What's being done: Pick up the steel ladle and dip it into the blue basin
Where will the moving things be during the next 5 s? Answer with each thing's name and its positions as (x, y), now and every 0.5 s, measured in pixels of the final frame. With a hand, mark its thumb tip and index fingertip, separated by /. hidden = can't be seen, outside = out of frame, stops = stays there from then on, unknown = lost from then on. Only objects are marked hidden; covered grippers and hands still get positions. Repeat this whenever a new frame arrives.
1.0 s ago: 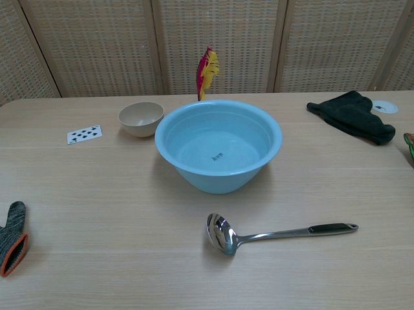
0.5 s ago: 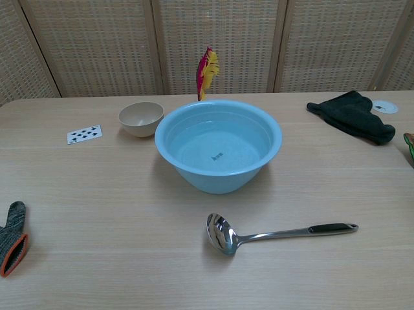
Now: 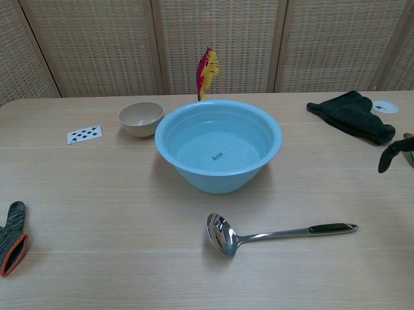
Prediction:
steel ladle with black grip: (274, 234) (274, 234) (274, 234) (274, 234) (275, 234) (278, 237) (289, 240) (300, 225) (301, 187) (285, 141) (267, 120)
five-fingered robot hand: (413, 189)/(381, 171) (367, 219)/(346, 204) (338, 231)/(324, 217) (324, 236)/(314, 223) (321, 237)/(314, 228) (321, 233)/(316, 227) (336, 234)/(329, 227) (358, 215)/(350, 207) (366, 178)/(357, 169) (342, 132)/(332, 125) (313, 108)/(308, 103)

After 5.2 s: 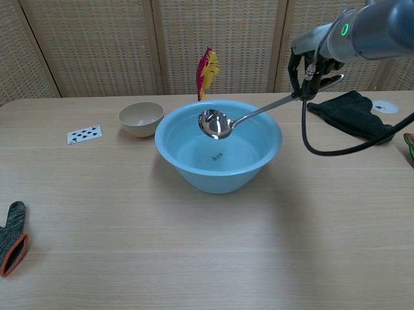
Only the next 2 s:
steel ladle with black grip: (260, 111) (243, 128) (245, 136) (243, 153) (247, 136)
five-fingered robot hand: (302, 98)/(298, 94) (276, 112)/(272, 105) (277, 116)/(271, 109) (280, 131)/(272, 124) (287, 117)/(280, 111)

